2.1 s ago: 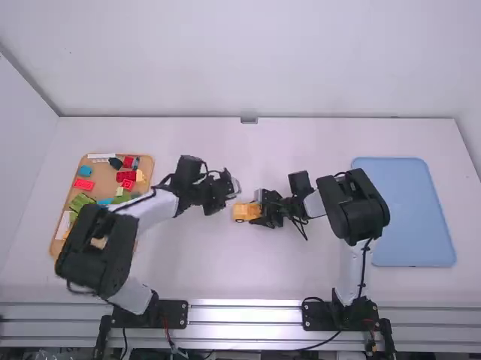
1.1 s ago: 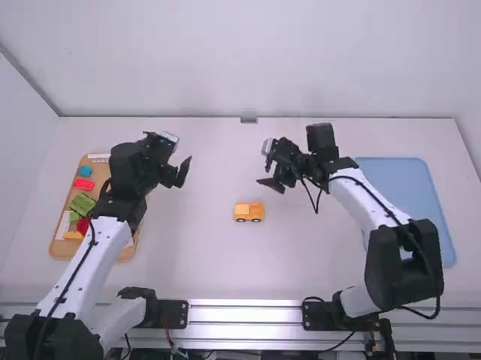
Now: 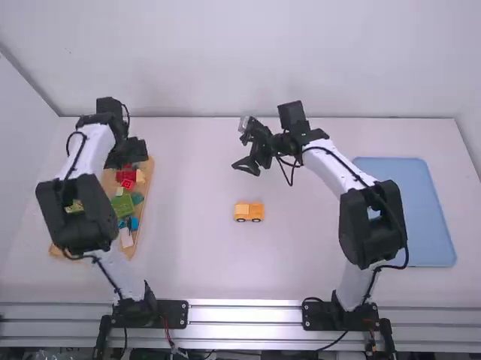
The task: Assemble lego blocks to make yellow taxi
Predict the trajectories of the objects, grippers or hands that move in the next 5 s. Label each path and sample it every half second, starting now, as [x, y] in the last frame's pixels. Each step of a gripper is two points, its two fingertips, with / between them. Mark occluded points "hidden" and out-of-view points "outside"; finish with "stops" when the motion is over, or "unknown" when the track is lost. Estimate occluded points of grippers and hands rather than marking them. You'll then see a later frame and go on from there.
small yellow lego brick: [141, 176] [141, 176] [141, 176] [141, 176] hidden hidden hidden hidden [223, 170] [234, 172] [247, 176]
robot's left gripper: [114, 165]/[142, 159] [131, 173]/[150, 170] [133, 175]/[145, 173] [133, 178]/[144, 176] [137, 182]/[146, 180] [138, 181]/[145, 180] [137, 183]/[143, 182] [170, 146]/[177, 147] [221, 171]/[226, 175] [232, 175]/[237, 179] [248, 180]/[252, 185]
robot's right gripper: [233, 165]/[240, 140] [236, 164]/[244, 139] [239, 163]/[249, 138] [239, 163]/[249, 139] [240, 165]/[249, 140] [240, 165]/[250, 140] [239, 163]/[249, 139] [236, 158]/[247, 137] [251, 171]/[257, 150] [246, 167]/[262, 148] [243, 170]/[254, 160]

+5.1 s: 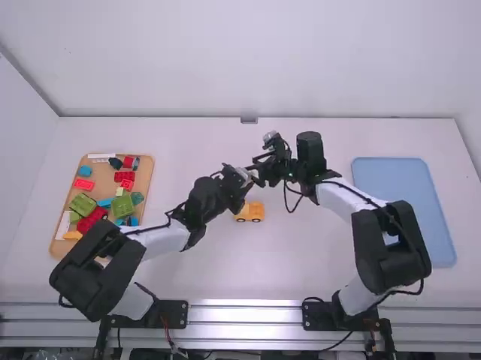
small yellow lego brick: [250, 176] [250, 169] [250, 170] [253, 175] [273, 196] [286, 209] [290, 209] [286, 210] stops
robot's left gripper: [247, 178]/[252, 182] [245, 171]/[251, 174] [245, 170]/[251, 174] [235, 163]/[260, 181] [207, 146]/[231, 163] [197, 150]/[217, 169] [196, 152]/[216, 170] stops
robot's right gripper: [241, 171]/[252, 160] [241, 171]/[249, 161] [241, 168]/[245, 164] [246, 169]/[250, 166] [270, 186]/[277, 186] [283, 207]/[290, 208] [283, 204]/[290, 205] [290, 208]/[295, 214] [284, 203]/[287, 210] [287, 208]/[290, 215] [286, 202]/[287, 209]

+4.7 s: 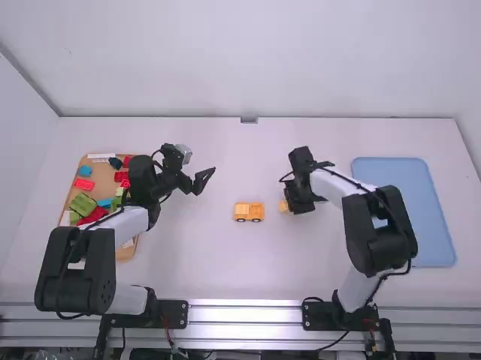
small yellow lego brick: [285, 207] [283, 207] [278, 210] stops
robot's left gripper: [193, 152]/[214, 169] [193, 153]/[214, 169] [193, 153]/[214, 169] [193, 153]/[214, 170] [193, 153]/[214, 170] [191, 156]/[213, 170] [201, 168]/[219, 187] [232, 189]/[236, 217] [241, 188]/[242, 217] [246, 196]/[247, 224] [245, 197]/[246, 224]
robot's right gripper: [289, 201]/[291, 208] [287, 202]/[289, 209] [282, 205]/[285, 215] [279, 195]/[286, 222] [280, 176]/[293, 201] [282, 165]/[304, 152] [290, 197]/[295, 170] [278, 216]/[277, 190] [281, 218]/[280, 200] [278, 218]/[276, 204] [279, 219]/[278, 213]

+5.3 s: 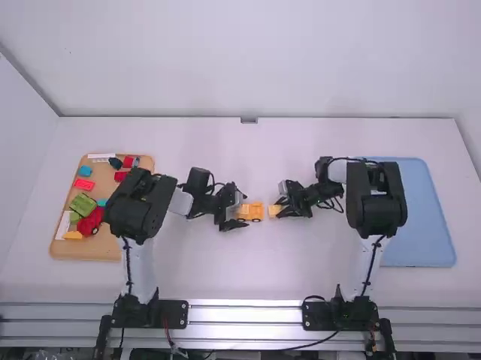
small yellow lego brick: [275, 210] [268, 207] [264, 206] [262, 208] [260, 209] stops
robot's right gripper: [276, 214]/[274, 207] [267, 212]/[266, 206] [265, 210]/[263, 203] [257, 204]/[258, 197] [260, 212]/[260, 205] [261, 217]/[260, 210] [260, 210]/[259, 203] [259, 213]/[258, 206] [257, 213]/[256, 202] [264, 202]/[264, 202] [258, 208]/[258, 208]

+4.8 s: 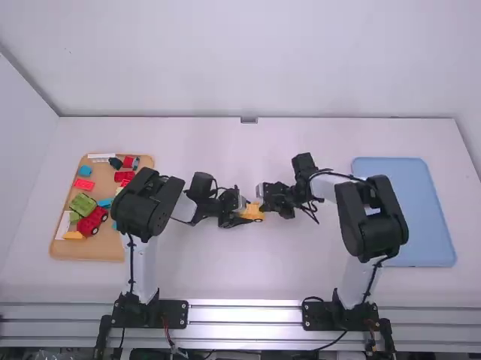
robot's left gripper: [251, 205]/[252, 221] [250, 205]/[251, 221] [251, 205]/[252, 221] [249, 198]/[252, 224] [215, 173]/[230, 196] [123, 180]/[156, 173] [64, 232]/[91, 201] [60, 234]/[79, 202] [70, 242]/[84, 217] [68, 244]/[73, 230] [72, 246]/[77, 233]
robot's right gripper: [260, 210]/[260, 210] [258, 206]/[258, 206] [254, 208]/[254, 208] [265, 198]/[266, 169] [260, 193]/[262, 163] [234, 183]/[238, 154] [221, 187]/[221, 155] [225, 182]/[227, 151] [231, 178]/[235, 147] stops

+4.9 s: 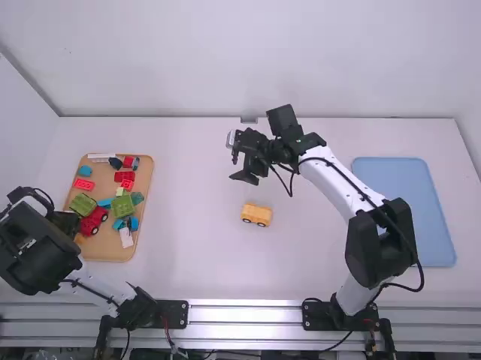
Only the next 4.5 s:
yellow sloped lego roof piece: [73, 236] [74, 238] hidden hidden [127, 174] [171, 168] [215, 162] [242, 158] [243, 157] [293, 171]
robot's left gripper: [72, 246]/[77, 233] [76, 249]/[81, 237] [77, 246]/[80, 241] [75, 242]/[78, 237] [151, 177]/[156, 176] [217, 169]/[222, 172] [237, 168]/[241, 171] [240, 164]/[244, 167] [230, 156]/[255, 173] [230, 163]/[254, 182]
robot's right gripper: [231, 176]/[235, 145] [231, 176]/[235, 145] [230, 174]/[235, 143] [234, 169]/[241, 140] [233, 163]/[239, 137] [236, 171]/[241, 150] [236, 168]/[242, 156] [235, 162]/[241, 154] [239, 156]/[243, 152] [289, 170]/[295, 167]

